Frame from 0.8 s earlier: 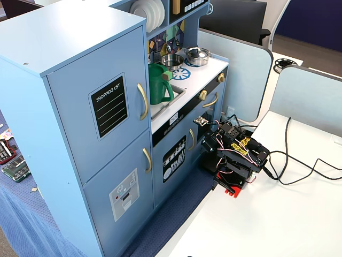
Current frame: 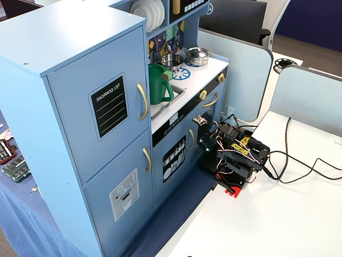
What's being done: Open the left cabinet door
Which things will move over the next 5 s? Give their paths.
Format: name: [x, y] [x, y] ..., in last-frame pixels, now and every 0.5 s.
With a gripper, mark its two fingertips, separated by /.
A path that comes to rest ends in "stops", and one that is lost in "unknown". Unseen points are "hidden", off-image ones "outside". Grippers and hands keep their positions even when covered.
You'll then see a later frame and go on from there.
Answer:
blue cabinet door with shopping list: [106, 102] [106, 102] [106, 102] [106, 102] [107, 104] [111, 106] [118, 110] [118, 110] [117, 110] [121, 115] [124, 118]
black robot gripper: [205, 167]/[201, 164] [176, 138]/[173, 144] [160, 120]/[158, 130] [152, 107]/[151, 120] [145, 106]/[145, 119] [146, 109]/[147, 122] [160, 117]/[164, 131] [172, 108]/[173, 120] [167, 106]/[167, 119] [165, 119]/[168, 133] [168, 123]/[170, 135]

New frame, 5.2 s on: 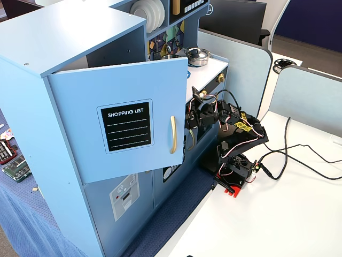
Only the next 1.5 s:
black robot gripper: [168, 120]/[169, 132] [197, 154]/[194, 154] [212, 168]/[208, 168] [212, 168]/[208, 168]

